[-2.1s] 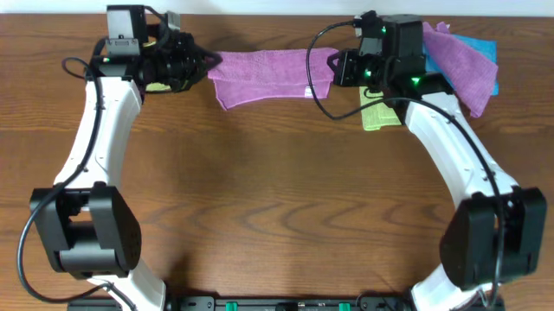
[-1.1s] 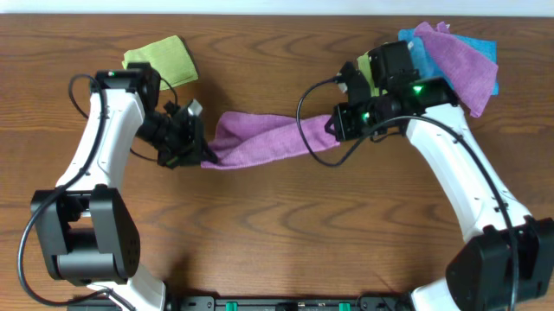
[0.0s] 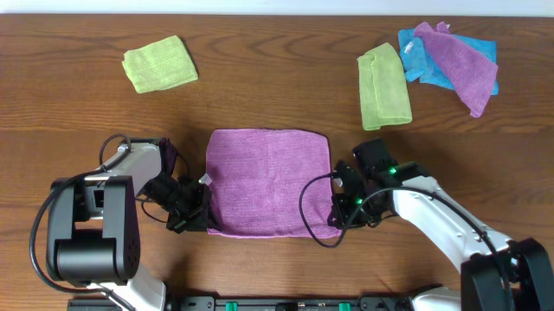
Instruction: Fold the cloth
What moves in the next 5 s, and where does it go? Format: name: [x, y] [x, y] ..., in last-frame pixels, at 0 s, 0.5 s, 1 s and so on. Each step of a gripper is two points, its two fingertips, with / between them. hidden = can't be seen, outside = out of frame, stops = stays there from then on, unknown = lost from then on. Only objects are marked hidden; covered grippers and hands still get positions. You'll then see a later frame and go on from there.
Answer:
purple cloth with white tag: [270, 183] [267, 170] [268, 158] [268, 151] stops
robot's left gripper: [220, 230]/[220, 230] [221, 206]/[222, 205] [216, 176]/[216, 175] [213, 146]/[213, 145] [219, 144]/[219, 143] [214, 145]/[215, 144] [209, 145]/[211, 143] [199, 150]/[217, 135] [197, 141]/[198, 140] [215, 151]/[216, 151] [213, 156]/[213, 155]
robot's right gripper: [329, 222]/[329, 222] [323, 184]/[323, 184] [325, 155]/[325, 155] [324, 142]/[324, 142] [328, 136]/[328, 136] [325, 135]/[326, 135] [325, 129]/[333, 128] [325, 129]/[335, 128] [348, 132]/[366, 135] [345, 152]/[361, 161] [336, 156]/[350, 166]

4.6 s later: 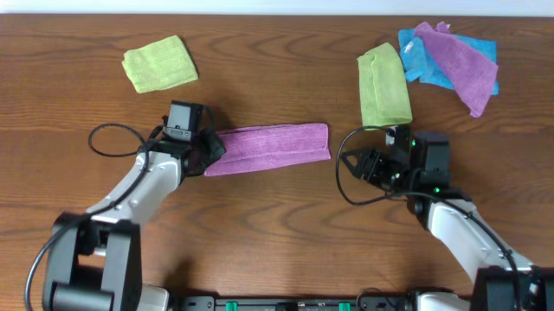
purple cloth with white tag: [266, 149] [266, 149] [266, 149] [265, 147] [264, 146] [258, 145] [246, 145] [234, 144] [218, 146] [200, 151] [185, 157]
robot's left gripper: [215, 151]/[216, 151] [213, 155]/[213, 155] [212, 155]/[213, 155] [212, 155]/[213, 155] [212, 156]/[213, 155] [216, 140]/[217, 139] [218, 138]/[219, 138] [208, 131]/[209, 131] [166, 130]/[167, 129] [150, 135]/[151, 135] [146, 140]/[146, 140]
robot's right gripper: [343, 155]/[359, 164] [331, 156]/[344, 167] [318, 152]/[330, 163] [308, 140]/[318, 148] [305, 140]/[305, 140] [297, 135]/[297, 135] [266, 128]/[266, 128] [261, 134]/[261, 134] [239, 133]/[239, 133] [214, 144]/[214, 144] [201, 143]/[201, 143]

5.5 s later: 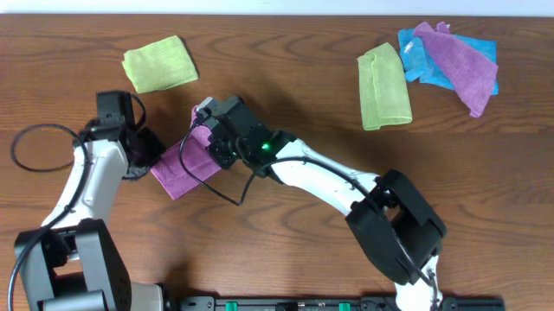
purple cloth with white tag: [188, 157] [201, 155] [210, 150] [237, 136] [242, 132] [233, 134] [225, 131] [208, 138] stops
robot's left gripper: [151, 157]/[152, 156] [169, 172]/[170, 171] [192, 158]/[192, 158] [217, 143]/[217, 143] [231, 133]/[231, 132] [228, 134]/[228, 133] [195, 113]/[196, 113] [180, 121]/[181, 120] [158, 124]/[159, 124] [147, 126]/[148, 125] [142, 126]/[142, 125]
robot's right gripper: [210, 140]/[210, 140] [222, 130]/[222, 130] [239, 127]/[239, 127] [272, 110]/[272, 110] [266, 110]/[266, 110] [246, 113]/[246, 113] [243, 108]/[243, 108] [220, 121]/[220, 121] [209, 126]/[209, 126] [195, 148]/[195, 147] [184, 168]/[197, 147]

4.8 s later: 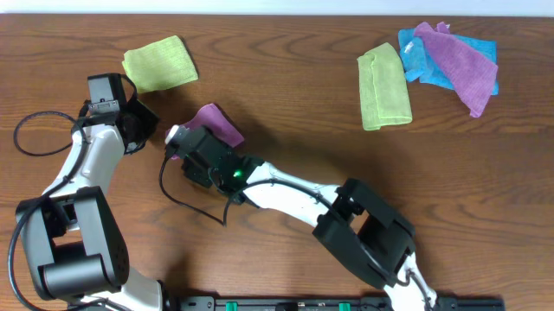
robot's left gripper: [147, 126]/[148, 125] [130, 122]/[130, 121] [127, 120]/[128, 119] [131, 119]/[131, 119] [131, 120]/[132, 119] [133, 119]/[133, 118] [133, 119]/[134, 118] [133, 119]/[134, 118] [129, 117]/[131, 114] [136, 140]/[146, 126] [157, 147]/[169, 131]
robot's right gripper: [186, 160]/[195, 145] [186, 170]/[200, 147] [180, 164]/[197, 137] [188, 148]/[205, 125] [189, 159]/[203, 139] [186, 171]/[200, 150] [184, 180]/[198, 158] [185, 187]/[201, 161] [181, 179]/[200, 150] [244, 140]/[280, 115] [311, 173]/[354, 157]

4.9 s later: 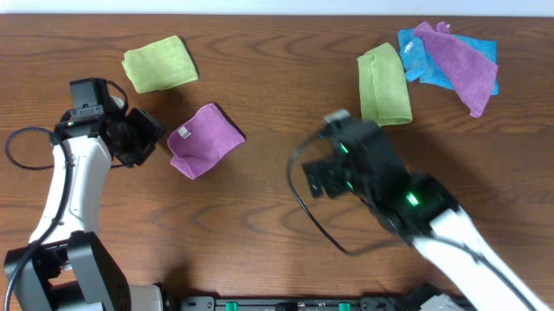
purple cloth with white tag: [205, 140] [205, 140] [205, 140] [206, 139] [208, 136] [215, 126] [201, 82] [179, 33] [171, 26] [171, 31] [168, 44]
robot's left gripper: [154, 145]/[166, 129] [170, 159]/[180, 143] [183, 179]/[192, 160] [190, 181]/[201, 154] [195, 166]/[204, 142] [207, 147]/[207, 146] [195, 82]/[195, 82] [172, 31]/[172, 30] [164, 22]/[164, 22] [163, 22]/[163, 21] [167, 50]/[167, 50]
robot's right gripper: [304, 166]/[346, 148] [348, 208]/[390, 203] [355, 205]/[397, 203] stops

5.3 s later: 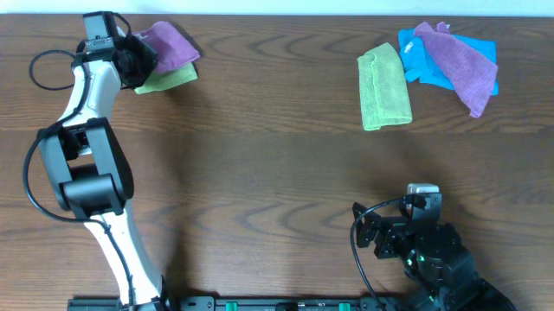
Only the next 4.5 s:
purple cloth with white tag: [163, 49] [158, 54] [157, 59] stops
robot's left gripper: [154, 61]/[155, 60] [149, 70]/[152, 66] [133, 86]/[146, 73] [110, 81]/[139, 57] [124, 71]/[159, 51] [140, 75]/[177, 58] [159, 88]/[198, 76] [171, 112]/[211, 106] [153, 148]/[195, 142] [150, 187]/[193, 188]

